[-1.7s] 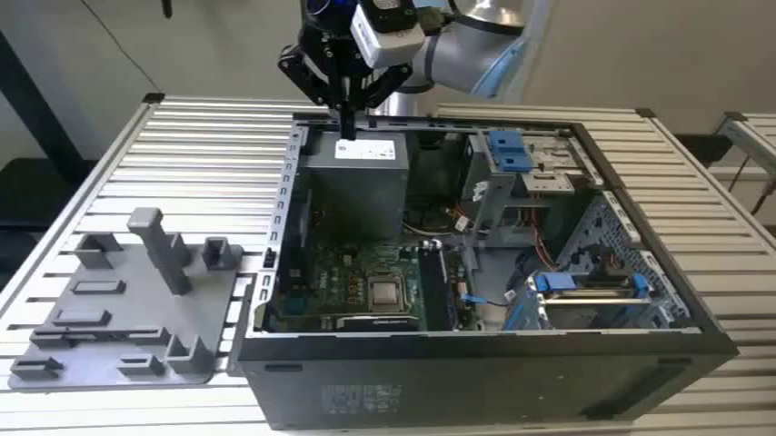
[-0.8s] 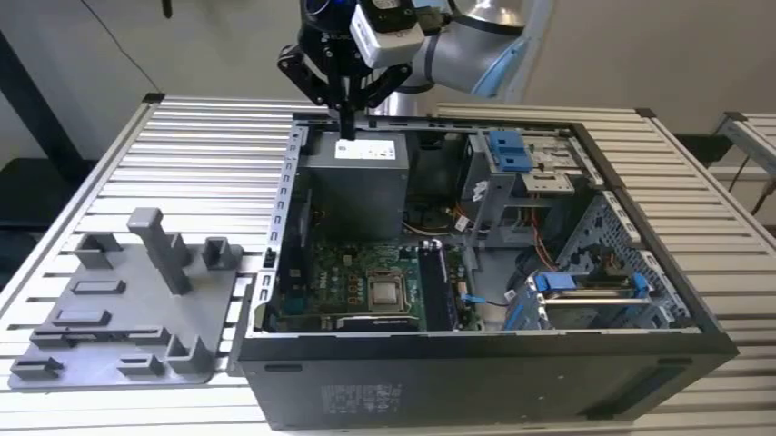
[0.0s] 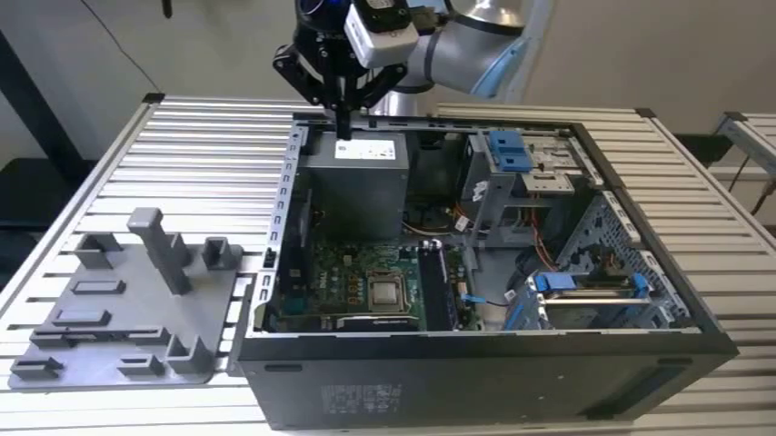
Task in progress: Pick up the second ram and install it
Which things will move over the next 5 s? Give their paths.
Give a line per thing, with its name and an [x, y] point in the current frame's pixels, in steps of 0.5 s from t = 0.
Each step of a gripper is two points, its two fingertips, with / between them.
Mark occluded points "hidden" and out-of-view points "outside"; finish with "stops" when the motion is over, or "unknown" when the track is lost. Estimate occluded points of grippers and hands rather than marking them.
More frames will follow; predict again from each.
gripper: [345, 134]/[344, 134] [340, 134]/[339, 134] [334, 134]/[334, 134] [327, 134]/[326, 134] [319, 134]/[318, 134] [310, 134]/[310, 134] [301, 134]/[301, 134] [292, 134]/[292, 134] [283, 134]/[283, 134] [274, 134]/[274, 134] [265, 134]/[264, 134]

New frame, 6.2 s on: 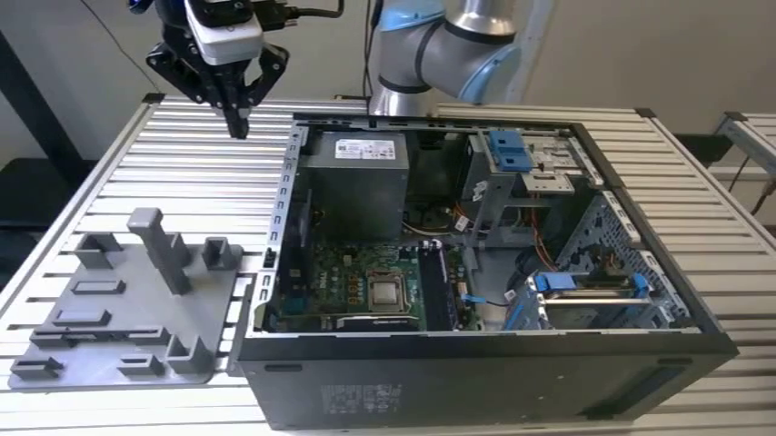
gripper: [241, 134]/[240, 134] [230, 134]/[230, 134] [221, 134]/[220, 134] [212, 134]/[211, 134] [203, 134]/[202, 134] [194, 134]/[193, 134] [184, 134]/[184, 134] [175, 134]/[175, 134] [165, 134]/[164, 134] [153, 135]/[152, 135] [137, 135]/[137, 135]

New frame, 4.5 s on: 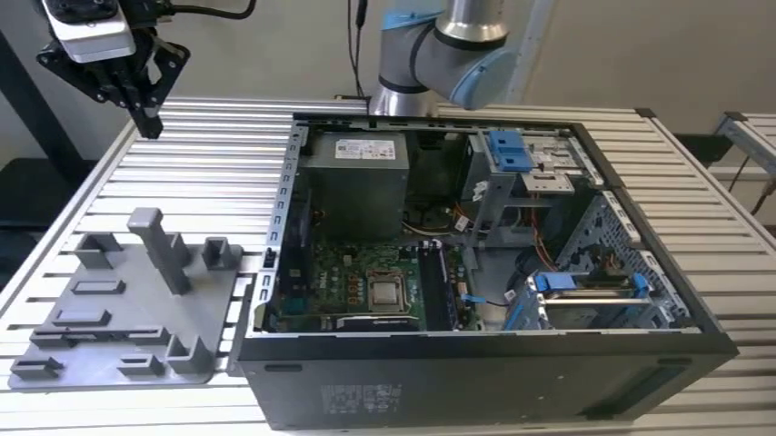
gripper: [153, 135]/[152, 135] [137, 135]/[137, 135] [118, 135]/[118, 135] [110, 135]/[109, 135] [108, 135]/[108, 135] [105, 136]/[104, 135] [94, 137]/[93, 137] [86, 139]/[85, 139] [77, 140]/[76, 140] stops

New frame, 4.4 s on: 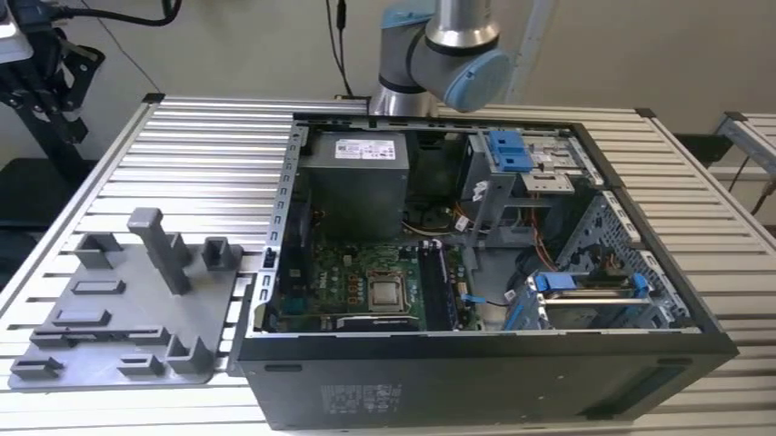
gripper: [75, 140]/[75, 140] [75, 140]/[74, 140] [73, 143]/[72, 143] [69, 148]/[68, 148] [66, 153]/[65, 153] [61, 160]/[61, 160] [57, 167]/[56, 167] [50, 176]/[50, 176] [43, 186]/[43, 186] [35, 196]/[35, 196] [27, 207]/[26, 207]

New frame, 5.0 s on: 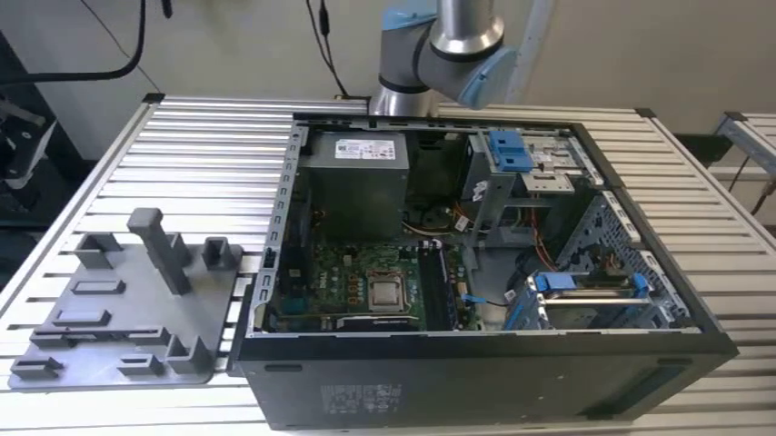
gripper: [27, 207]/[26, 207] [19, 218]/[19, 218] [13, 226]/[13, 226] [12, 228]/[11, 228] stops

